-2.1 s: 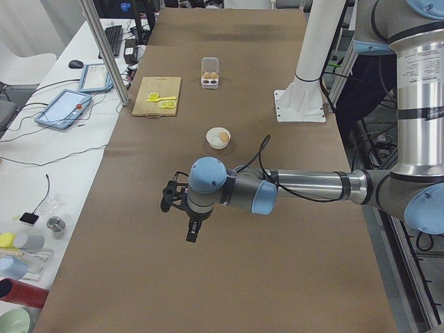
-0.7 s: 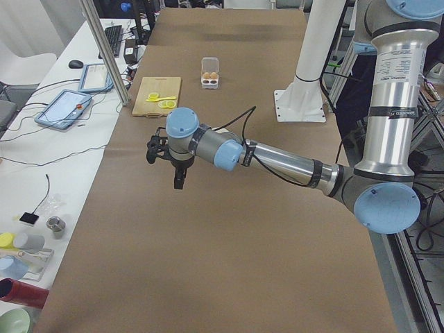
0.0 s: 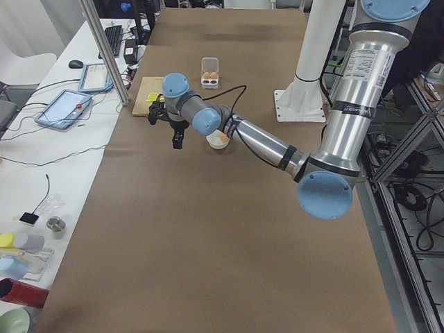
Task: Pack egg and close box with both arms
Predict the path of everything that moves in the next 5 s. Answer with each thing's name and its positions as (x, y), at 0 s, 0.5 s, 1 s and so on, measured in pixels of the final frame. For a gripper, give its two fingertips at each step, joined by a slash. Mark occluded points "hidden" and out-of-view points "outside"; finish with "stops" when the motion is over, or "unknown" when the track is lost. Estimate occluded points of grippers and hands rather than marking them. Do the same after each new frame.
robot's left gripper: (179, 148)/(184, 130) (183, 136)/(190, 120) (187, 136)/(196, 122) (189, 137)/(199, 124) (197, 136)/(208, 124) (205, 135)/(216, 124) (210, 137)/(219, 128) (210, 138)/(220, 130) (211, 139)/(222, 131) (215, 140)/(226, 132) (216, 140)/(226, 133)

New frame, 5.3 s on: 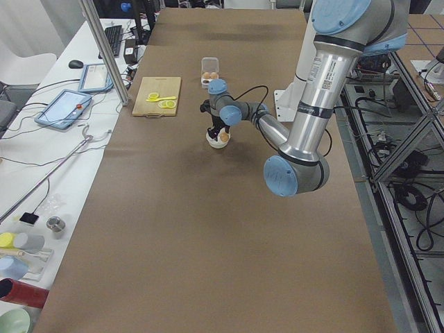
brown egg: (223, 137) (223, 137) (223, 138) (222, 138) (221, 139) (221, 139) (222, 135) (222, 129) (218, 118) (215, 107) (211, 98)
robot's left gripper: (216, 141)/(227, 133) (217, 140)/(226, 134) (217, 140)/(225, 134) (216, 141)/(225, 135) (216, 142)/(225, 136) (217, 142)/(224, 137) (218, 139)/(224, 135) (217, 132)/(224, 127) (213, 122)/(220, 117) (211, 110)/(216, 104) (207, 101)/(212, 96)

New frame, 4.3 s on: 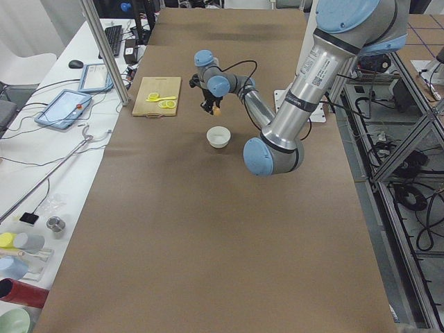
brown egg: (216, 111) (213, 102) (210, 94) (210, 86) hidden hidden hidden hidden hidden (213, 79) (213, 80)
robot's left gripper: (212, 114)/(218, 109) (209, 104)/(214, 99) (204, 99)/(209, 93) (205, 91)/(210, 85) (208, 85)/(212, 79) (210, 80)/(213, 74) (208, 77)/(212, 71) (206, 77)/(210, 71) (206, 80)/(210, 74) stops

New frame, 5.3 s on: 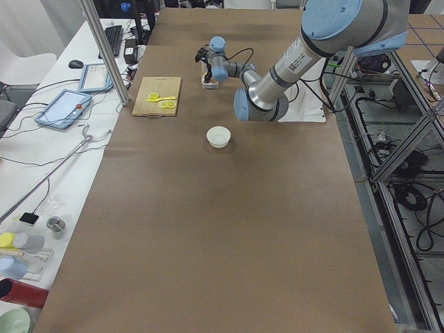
robot's left gripper: (208, 82)/(213, 75) (206, 80)/(212, 70) (204, 74)/(210, 64) (195, 81)/(203, 70) (188, 94)/(197, 82) (185, 108)/(197, 96) (176, 129)/(189, 117) (174, 155)/(187, 142) (174, 179)/(188, 164) (170, 200)/(185, 184) (175, 217)/(189, 199)

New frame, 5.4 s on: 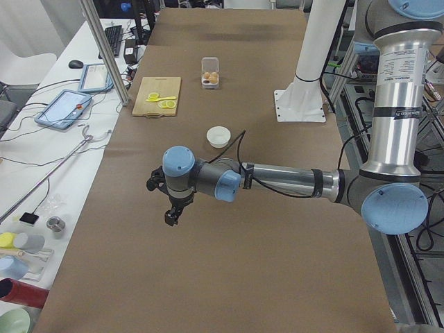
robot's right gripper: (221, 4)/outside (219, 5)/(220, 4) (217, 6)/(218, 6) (217, 10)/(217, 10) (216, 16)/(216, 17) (216, 20)/(216, 20) (215, 24)/(215, 24) (214, 32)/(214, 32) (208, 38)/(208, 38) (204, 45)/(204, 45) (205, 53)/(205, 53)

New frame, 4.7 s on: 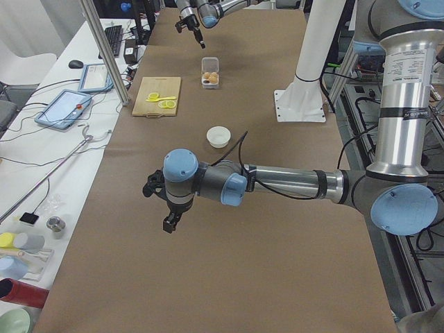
robot's right gripper: (204, 49)/(204, 49) (206, 55)/(206, 55) (209, 60)/(209, 60) (208, 62)/(208, 62) (205, 65)/(205, 65) (204, 67)/(204, 67) (201, 62)/(201, 62) (196, 49)/(196, 49) (194, 38)/(194, 38) (194, 30)/(194, 29) (193, 18)/(194, 15)

